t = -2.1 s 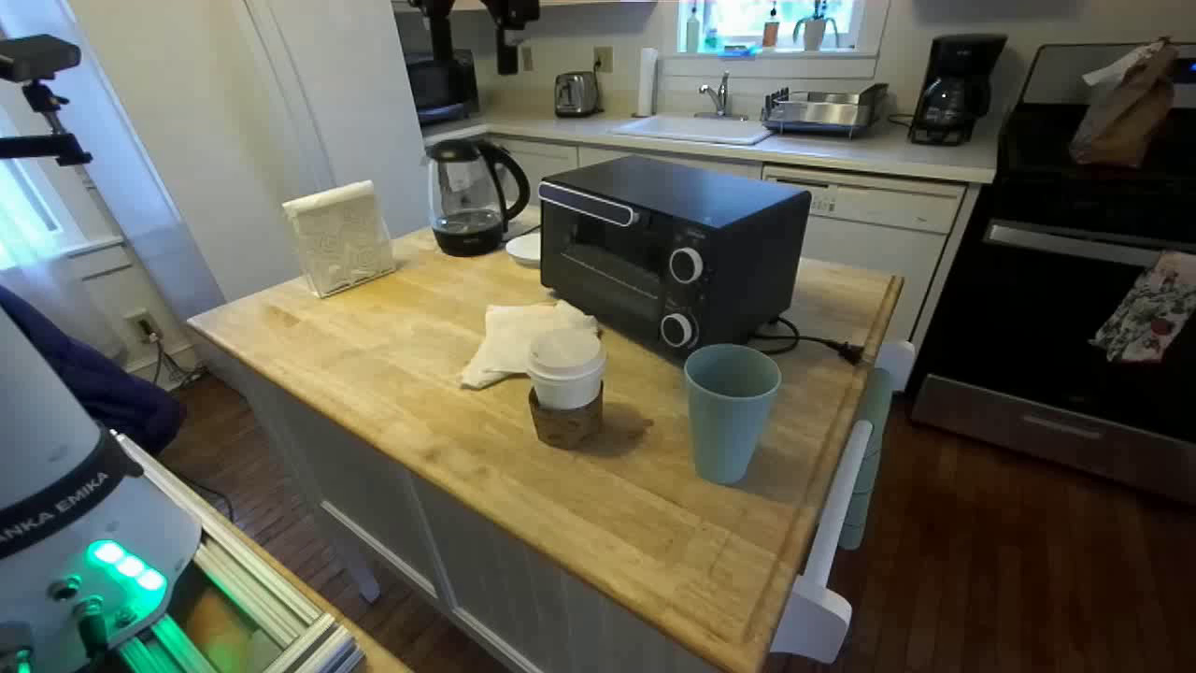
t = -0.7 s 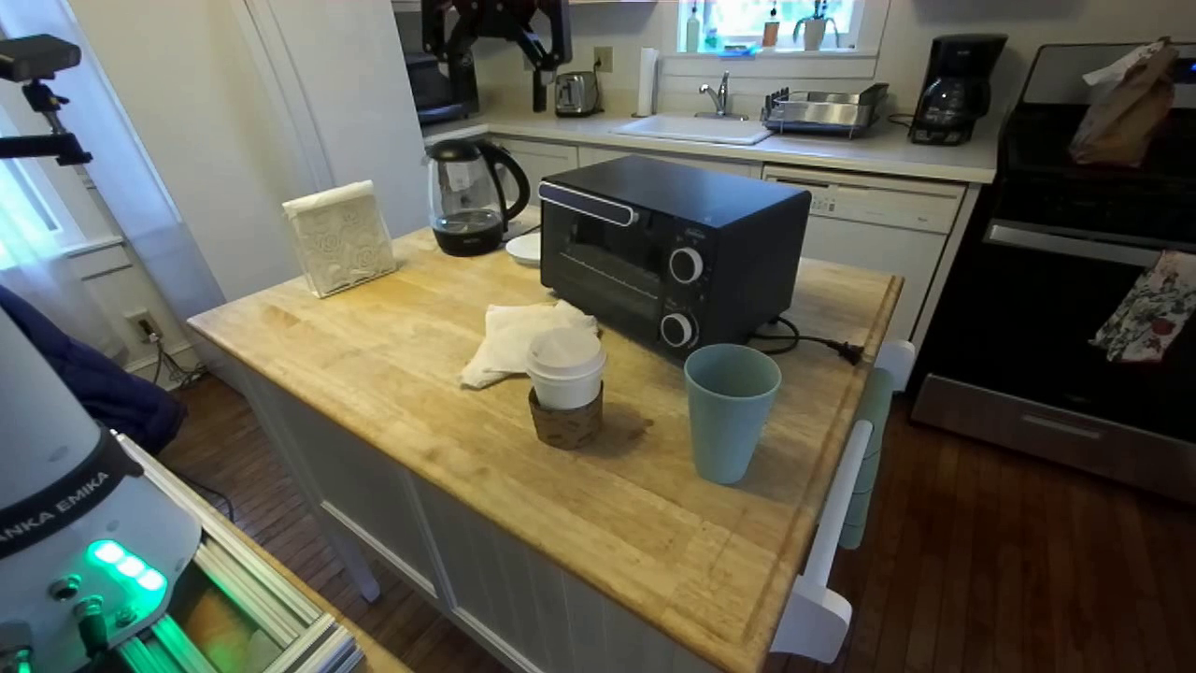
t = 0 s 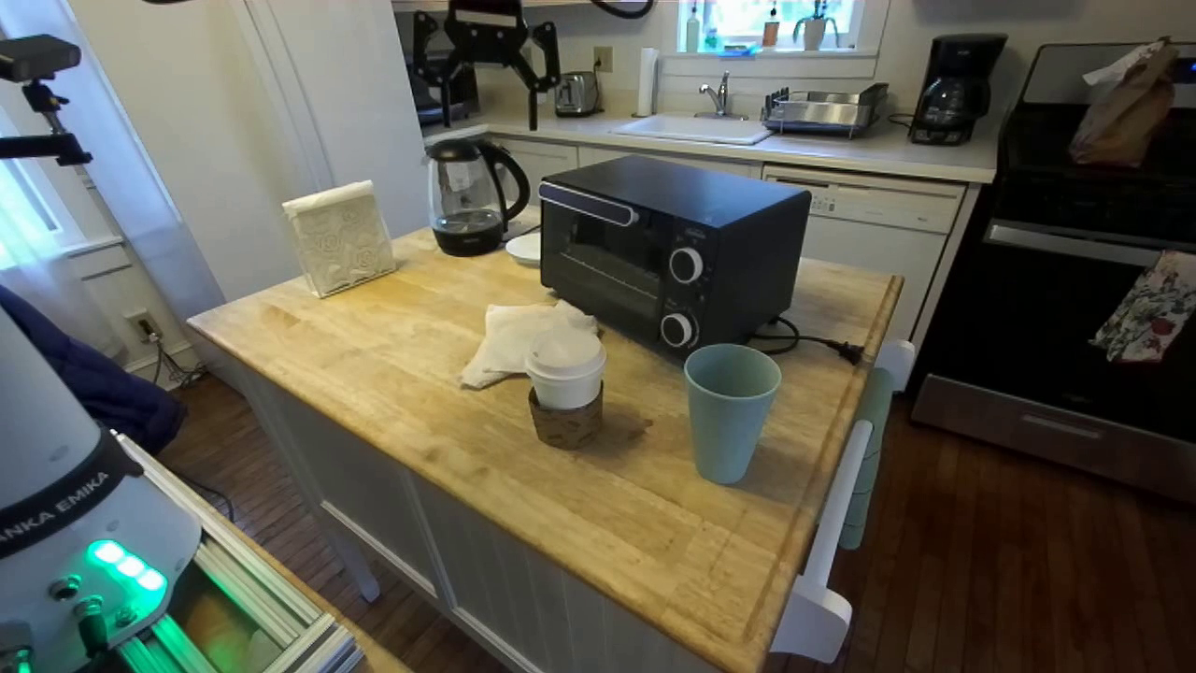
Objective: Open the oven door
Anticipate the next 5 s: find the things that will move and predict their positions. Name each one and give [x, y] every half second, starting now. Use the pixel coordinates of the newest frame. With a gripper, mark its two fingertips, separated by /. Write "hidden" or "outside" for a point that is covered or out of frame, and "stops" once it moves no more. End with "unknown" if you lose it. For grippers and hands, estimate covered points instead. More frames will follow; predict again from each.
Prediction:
gripper: [532, 129]/[454, 128] [530, 128]/[451, 128] [558, 134]/[486, 139] [587, 193]/[525, 198] [607, 189]/[551, 196] [598, 198]/[546, 203] [553, 220]/[499, 219] [482, 234]/[418, 223] [483, 207]/[421, 207] [531, 180]/[473, 199] [554, 165]/[498, 191]

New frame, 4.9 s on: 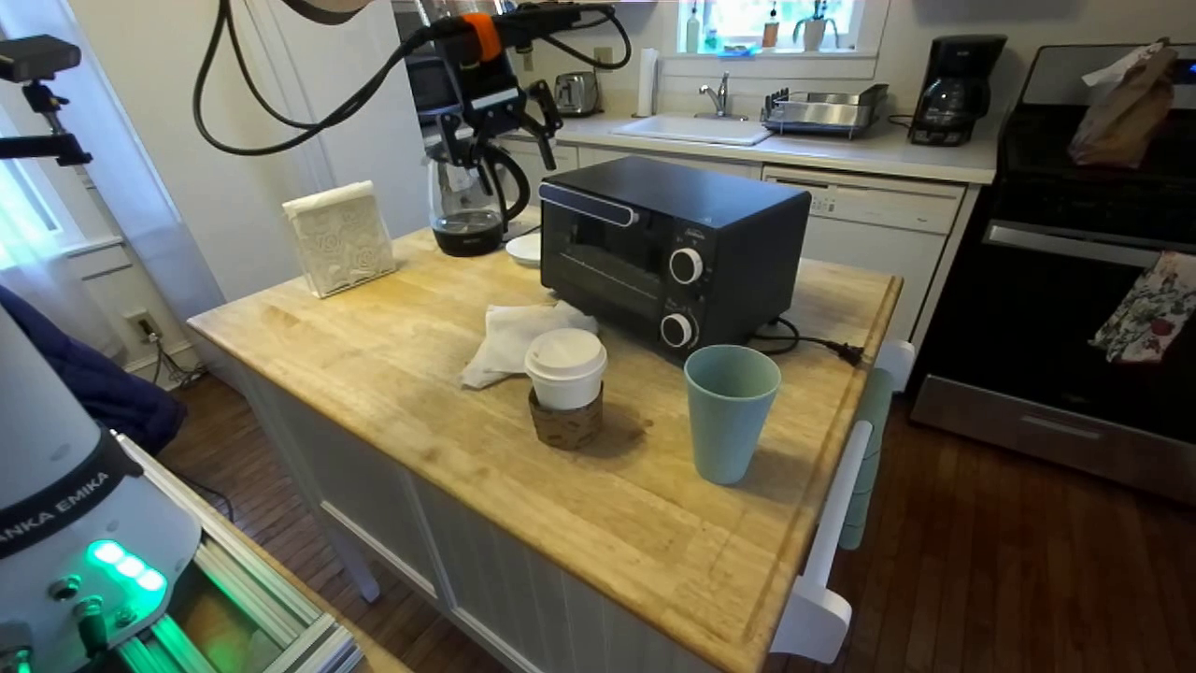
toaster oven door: [602, 252] [602, 252] [596, 258] [579, 274] [575, 277] [573, 277] [576, 275] [576, 275] [576, 275] [576, 275] [566, 289]
gripper: [550, 169]/[492, 193] [569, 183]/[517, 209] [562, 198]/[512, 223] [507, 246]/[453, 258] [509, 245]/[457, 263] [504, 228]/[456, 257] [474, 221]/[425, 251] [487, 178]/[440, 213] [516, 186]/[465, 218] [531, 206]/[474, 228] [523, 237]/[464, 251]

